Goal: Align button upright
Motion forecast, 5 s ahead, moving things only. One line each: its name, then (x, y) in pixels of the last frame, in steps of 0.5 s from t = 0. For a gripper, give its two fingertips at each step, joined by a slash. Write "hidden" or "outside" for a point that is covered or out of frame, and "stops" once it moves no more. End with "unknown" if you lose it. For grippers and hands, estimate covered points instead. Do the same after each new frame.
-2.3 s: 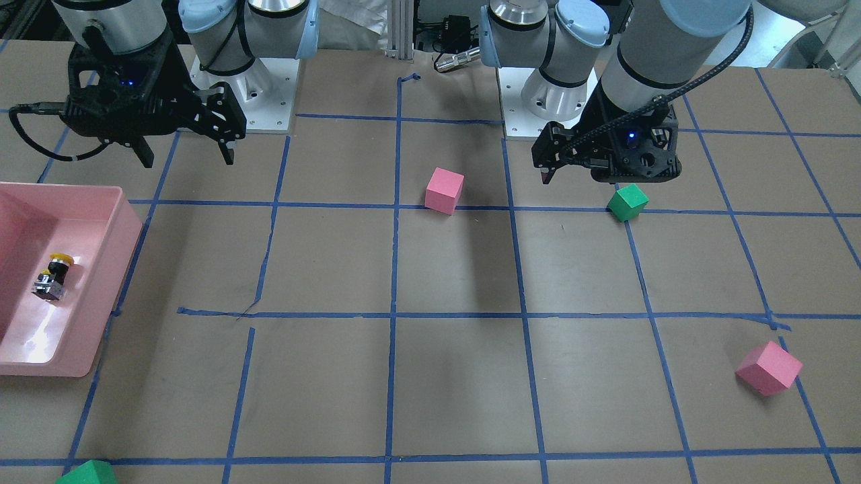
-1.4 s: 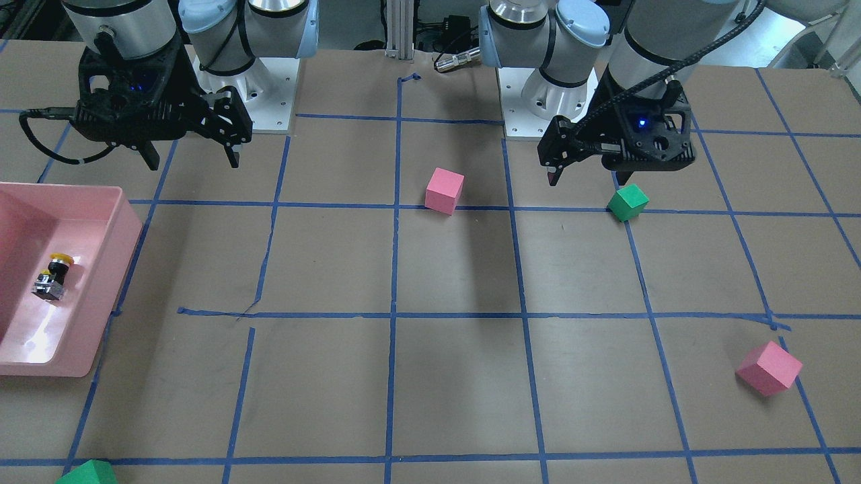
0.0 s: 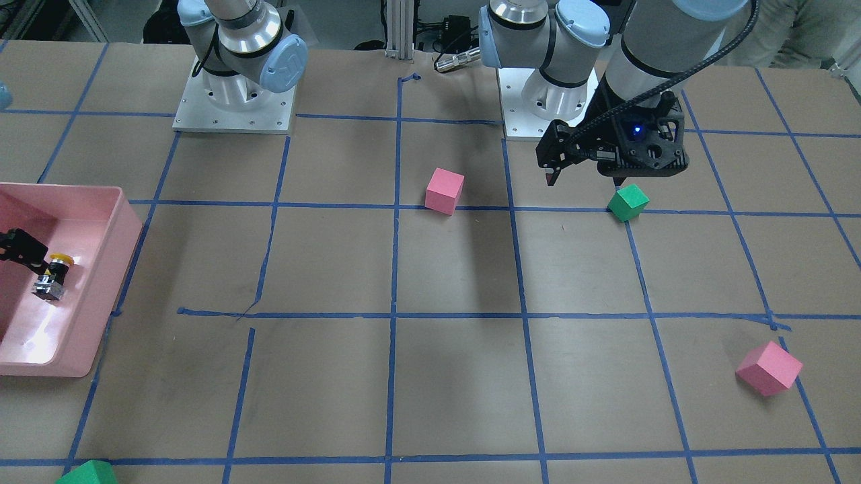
yellow-capped black push button: (52, 277) (52, 277) (52, 277) (52, 277) (52, 277) (52, 277) (52, 276) (50, 271) (72, 269) (115, 268) (153, 268)
robot's left gripper: (611, 181)/(551, 182) (611, 183)/(551, 183) (609, 186)/(550, 186) (611, 188)/(551, 188) (612, 190)/(551, 187) (613, 188)/(552, 186) (614, 190)/(553, 188) (617, 192)/(556, 191) (626, 193)/(564, 193) (630, 191)/(568, 195) (653, 187)/(590, 196)
robot's right gripper: (42, 271)/outside (55, 292)/(2, 288) (61, 294)/(8, 291) (68, 295)/(17, 293) (75, 296)/(24, 294) (70, 300)/(24, 298) (59, 300)/(41, 300) (55, 296)/(36, 295) (20, 279)/outside (80, 292)/(56, 292) (272, 309)/(251, 309)

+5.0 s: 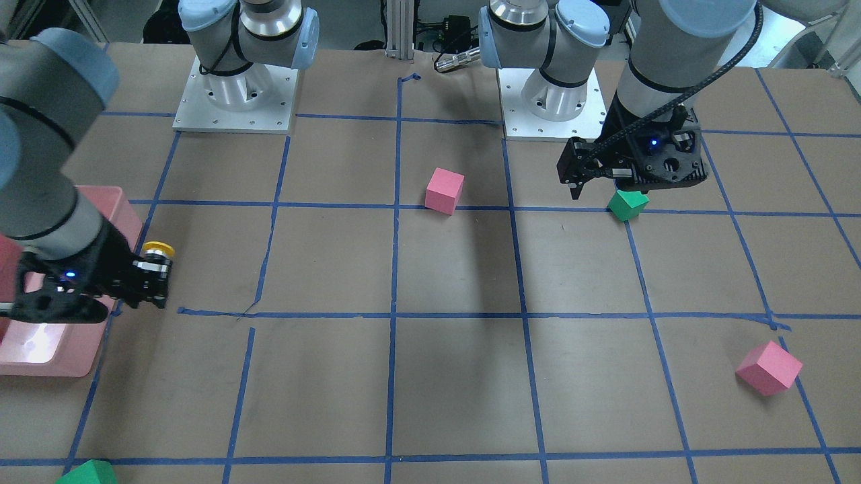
yellow-capped black push button: (153, 268) hidden hidden hidden hidden hidden hidden hidden (404, 292) stops
robot's left gripper: (651, 188)/(589, 196) (659, 184)/(595, 193) (660, 182)/(596, 192) (662, 195)/(598, 205) (654, 202)/(592, 211) (636, 203)/(576, 210) (602, 198)/(544, 203) (543, 217)/(488, 221) (489, 249)/(438, 253) (452, 269)/(404, 274) (430, 278)/(388, 284)
robot's right gripper: (256, 308)/(235, 308) (379, 317)/(360, 317) (411, 318)/(393, 319) (416, 315)/(399, 316) (413, 312)/(397, 313) (421, 308)/(390, 311) (397, 286)/(344, 293) (292, 235)/(231, 243) (233, 151)/(159, 158) (264, 160)/(188, 170) (259, 169)/(186, 177)

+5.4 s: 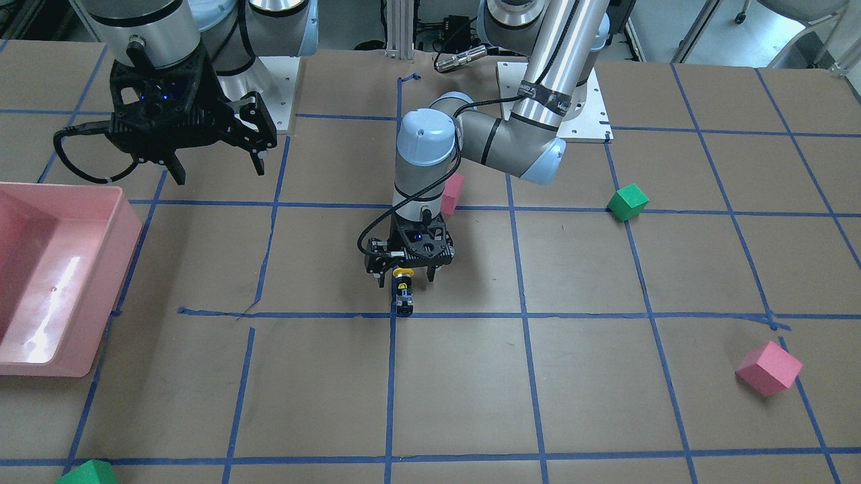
yellow-capped black push button: (404, 292) (402, 287) (400, 283) (398, 278) (395, 272) (393, 267) (392, 263) (395, 265) (398, 268) stops
robot's left gripper: (427, 279)/(383, 284) (420, 280)/(387, 285) (410, 281)/(394, 283) (395, 266)/(381, 272) (378, 254)/(370, 266) (382, 248)/(376, 262) (396, 251)/(393, 267) (397, 250)/(393, 265) (395, 255)/(391, 270) (397, 255)/(392, 273) (421, 249)/(407, 287)

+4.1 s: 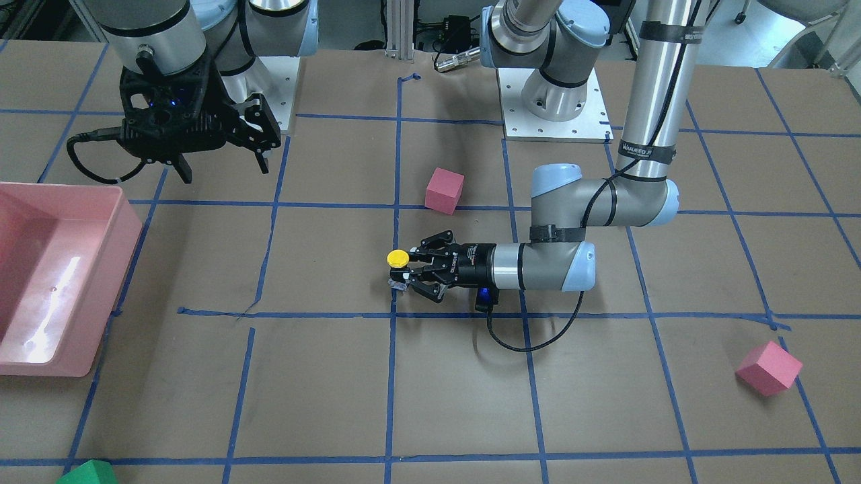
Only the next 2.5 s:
robot's left gripper: (395, 256)/(391, 270) (401, 252)/(393, 277) (432, 253)/(417, 291) (500, 282)/(476, 318) (580, 288)/(531, 300) (601, 249)/(541, 238)

